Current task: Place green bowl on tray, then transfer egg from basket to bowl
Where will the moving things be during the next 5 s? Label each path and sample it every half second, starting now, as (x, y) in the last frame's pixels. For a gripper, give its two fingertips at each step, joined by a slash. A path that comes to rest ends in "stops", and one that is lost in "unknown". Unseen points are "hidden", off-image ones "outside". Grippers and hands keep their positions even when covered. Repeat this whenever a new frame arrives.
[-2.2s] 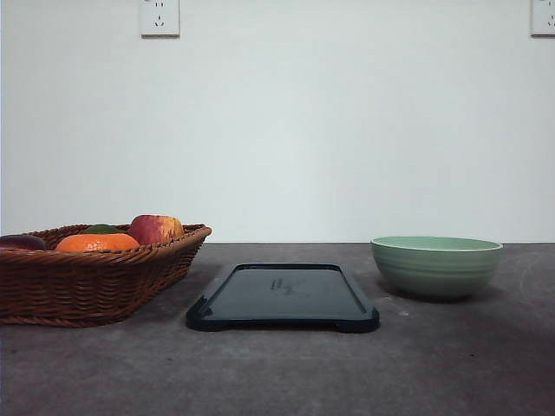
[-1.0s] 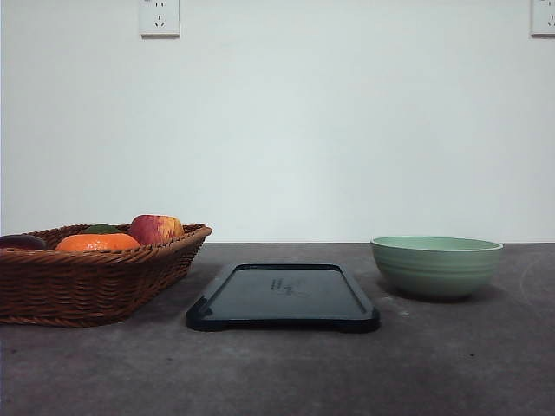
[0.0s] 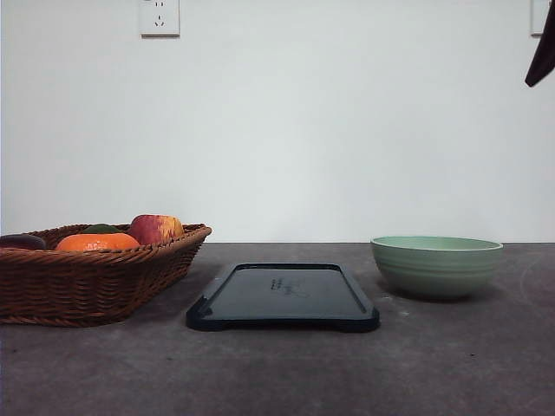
green bowl: (436, 267) (436, 267) (436, 267) (436, 267) (443, 230) (342, 165) (317, 196) (298, 229) (279, 263) stops
robot's right gripper: (532, 90)/outside (499, 131)/(540, 144) (472, 214)/(508, 223) (486, 263)/(488, 263) (491, 227)/(492, 227) (379, 157)/(379, 157) (328, 217)/(328, 217) (323, 251)/(325, 252) (322, 245)/(334, 247) (318, 114)/(329, 118) (378, 144)/(389, 147)

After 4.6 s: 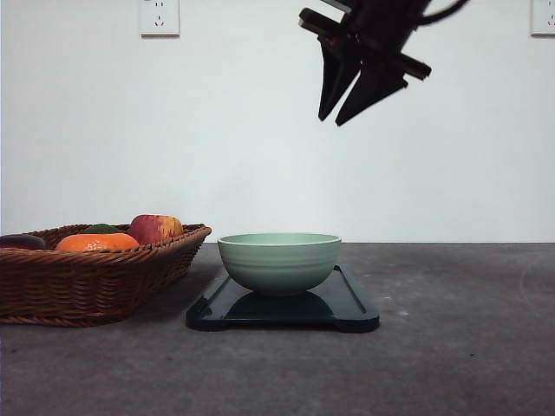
brown egg: hidden hidden hidden hidden hidden hidden hidden hidden (82, 229) (153, 141) (232, 103)
robot's left gripper: outside outside outside/(16, 59) (47, 144)/(86, 132) (75, 211)/(110, 206) (85, 248)/(119, 246) (84, 267)/(118, 266) (93, 272)/(108, 271) (87, 246)/(102, 245) (133, 144)/(147, 140) (246, 89)/(259, 82)
robot's right gripper: (319, 120)/(330, 124) (398, 145)/(410, 148) (476, 121)/(490, 125) (471, 111)/(485, 115) (471, 111)/(485, 115) (475, 112)/(489, 116) stops

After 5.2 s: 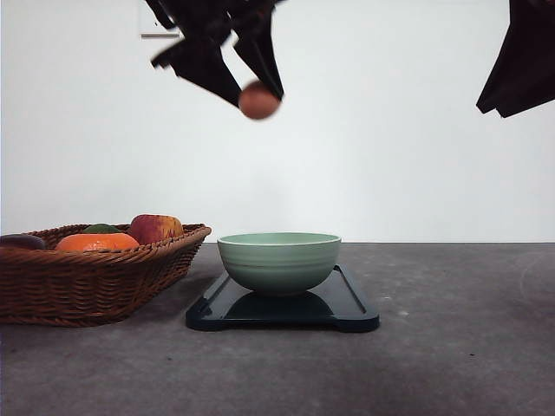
brown egg: (259, 101) (274, 189) (278, 221) (283, 252) hidden hidden hidden hidden hidden hidden hidden
robot's left gripper: (264, 105)/(277, 100) (280, 195)/(294, 191) (288, 256)/(302, 256) (291, 261)/(305, 261) (285, 270)/(303, 271) (285, 275)/(302, 276) (276, 272)/(306, 273) (274, 230)/(303, 228) (251, 109)/(280, 100) (162, 72)/(193, 59) (26, 134)/(64, 119)
robot's right gripper: (475, 112)/(489, 116) (475, 112)/(489, 116) (476, 113)/(490, 117) (480, 119)/(494, 122) (480, 119)/(494, 123) (482, 122)/(496, 125) (485, 125)/(499, 129) stops

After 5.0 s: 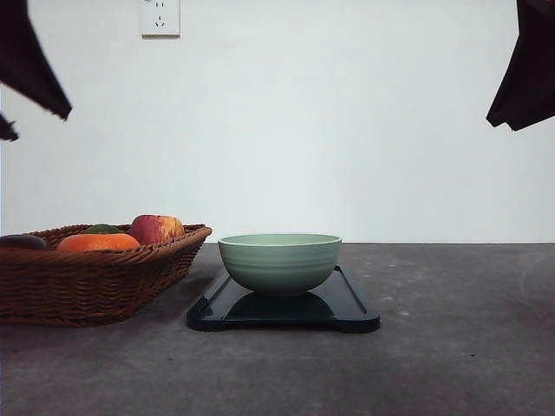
robot's left gripper: (26, 134)/(64, 119) (39, 127)/(39, 127) (32, 119)/(32, 119) outside outside stops
robot's right gripper: (485, 126)/(499, 129) (495, 132)/(496, 133) (495, 132)/(495, 132) (494, 131)/(495, 131) (494, 131)/(495, 131) (494, 131)/(495, 131) (536, 115)/(537, 115) outside outside stops

